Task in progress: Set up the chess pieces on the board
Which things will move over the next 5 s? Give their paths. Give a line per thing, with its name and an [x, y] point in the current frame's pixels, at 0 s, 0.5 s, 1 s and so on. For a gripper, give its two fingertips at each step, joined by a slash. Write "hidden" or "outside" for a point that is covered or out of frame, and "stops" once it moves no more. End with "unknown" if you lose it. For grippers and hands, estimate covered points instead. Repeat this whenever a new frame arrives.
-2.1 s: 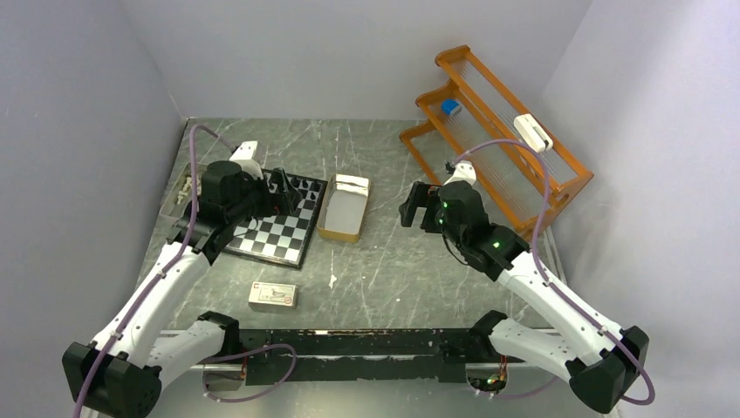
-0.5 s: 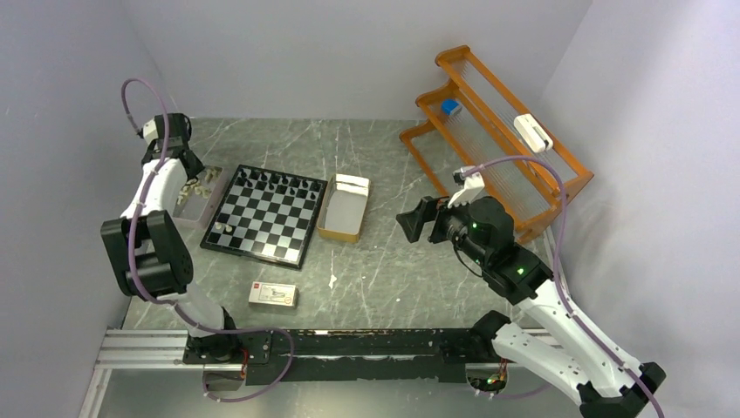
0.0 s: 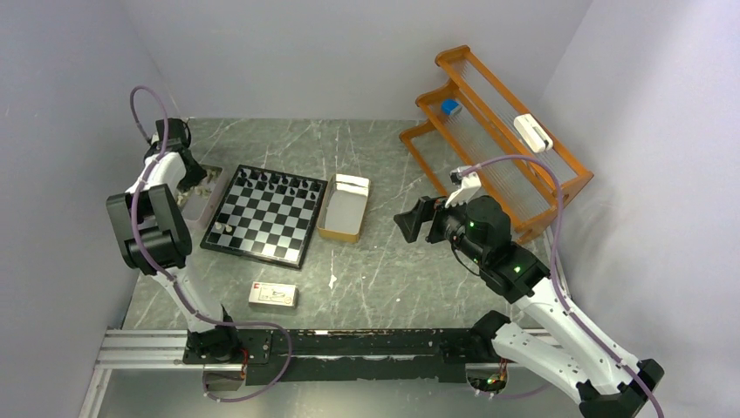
white chess piece: [205, 191] [205, 191] [205, 191] [204, 190] [202, 186] [203, 188] [214, 207] [224, 226] [232, 235] [236, 240] [236, 241]
robot's left gripper: [190, 189]/[198, 183] [200, 191]/[206, 187] [201, 190]/[206, 188] [203, 190]/[204, 190] [197, 180]/[198, 180] [199, 187]/[200, 186] [210, 202]/[211, 202] [228, 223]/[229, 223] [233, 236]/[234, 235] stops

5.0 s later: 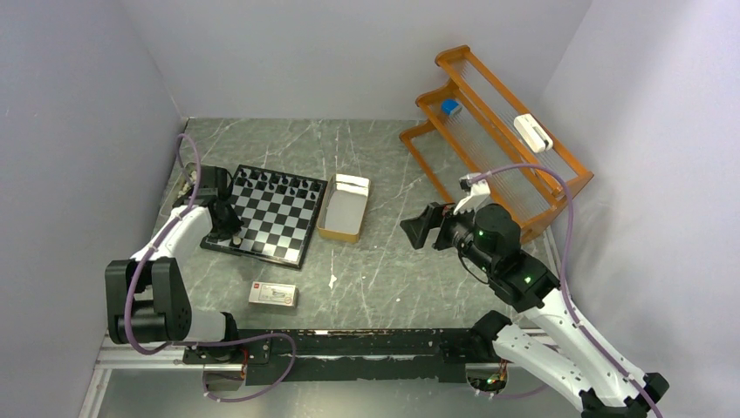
robot's left gripper: [234, 235]/[235, 234] [233, 236]/[234, 236] [232, 238]/[238, 235] [229, 238]/[237, 234] [223, 204]/[229, 201] [198, 184]/[203, 181] [190, 183]/[194, 180] [191, 185]/[194, 183] stops

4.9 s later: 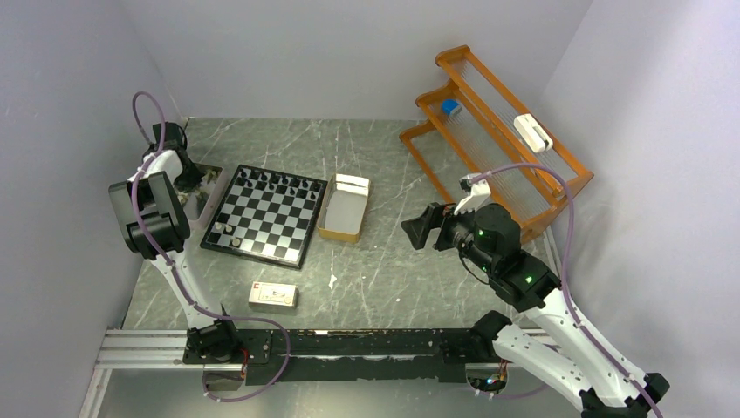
white chess pawn: [198, 189] [194, 177] [205, 186] [220, 205] [235, 225] [239, 232] stops
robot's left gripper: [196, 190]/[196, 189] [192, 178]/[192, 177] [203, 186]/[204, 186] [234, 203]/[235, 202] [241, 219]/[241, 219] [239, 224]/[240, 224] [240, 227]/[241, 227] [239, 228]/[240, 227] [237, 228]/[242, 227] [223, 198]/[238, 193] [199, 177]/[212, 169]

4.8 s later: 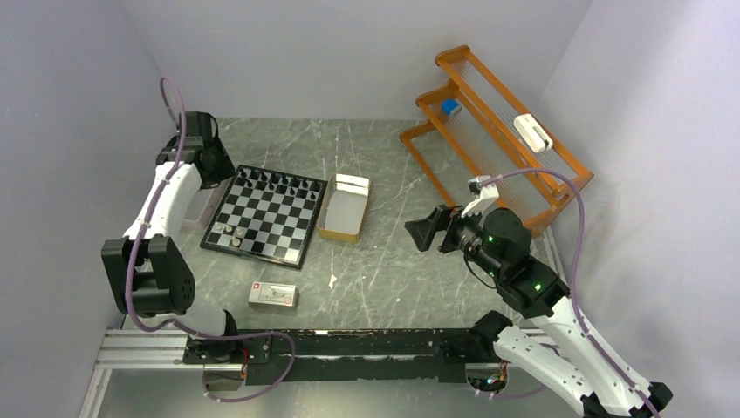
white chess piece: hidden [207, 178] [207, 178] [207, 178] [207, 178] [207, 178] [207, 178] [207, 178] [207, 178] [214, 173] [224, 166]
robot's left gripper: [211, 183]/[228, 176] [188, 175]/[197, 169] [194, 182]/[199, 179] [196, 179]/[201, 175] [195, 177]/[200, 174] [196, 180]/[202, 177] [196, 180]/[201, 177] [197, 181]/[202, 177] [200, 181]/[201, 180] [199, 178]/[201, 177] [210, 158]/[211, 157]

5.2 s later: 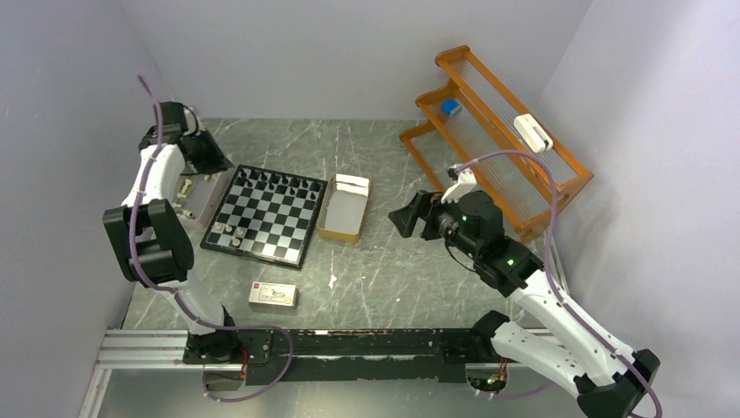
white chess piece: [228, 164] [310, 178] [327, 197] [338, 209] hidden [299, 244] [296, 245] [295, 247] [295, 248] [293, 253] [291, 256]
robot's left gripper: [232, 166]/[234, 165] [311, 192]/[312, 192] [329, 221]/[330, 221] [331, 215]/[332, 215] [331, 213]/[332, 213] [322, 208]/[324, 209] [319, 215]/[320, 215] [284, 213]/[285, 212] [289, 226]/[291, 226] [286, 246]/[287, 245] [287, 253]/[288, 251]
robot's right gripper: [390, 213]/[418, 211] [370, 206]/[389, 192] [350, 219]/[359, 196] [337, 195]/[345, 193] [336, 199]/[340, 201] [344, 202]/[350, 204] [355, 206]/[365, 199] [337, 221]/[348, 215] [324, 210]/[335, 202] [343, 208]/[356, 200] [355, 209]/[369, 201]

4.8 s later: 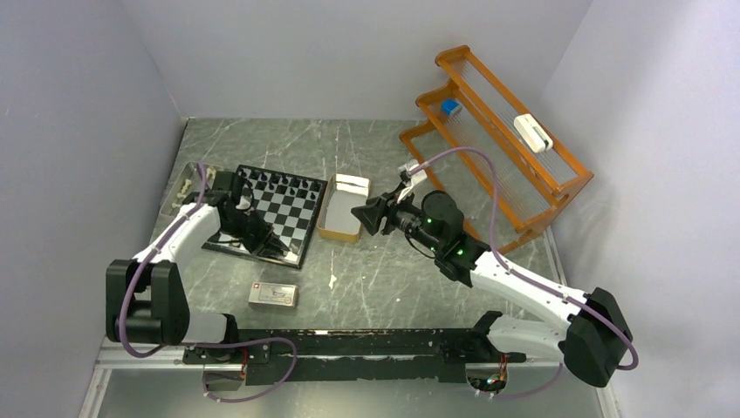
robot's left gripper: [287, 251]/[288, 249] [289, 259]/[290, 258] [291, 260]/[292, 258] [292, 256]/[293, 255] [289, 257]/[292, 253] [288, 257]/[292, 252] [285, 256]/[292, 248] [270, 237]/[276, 232] [268, 236]/[269, 235] [275, 243]/[275, 243] [283, 248]/[283, 248]

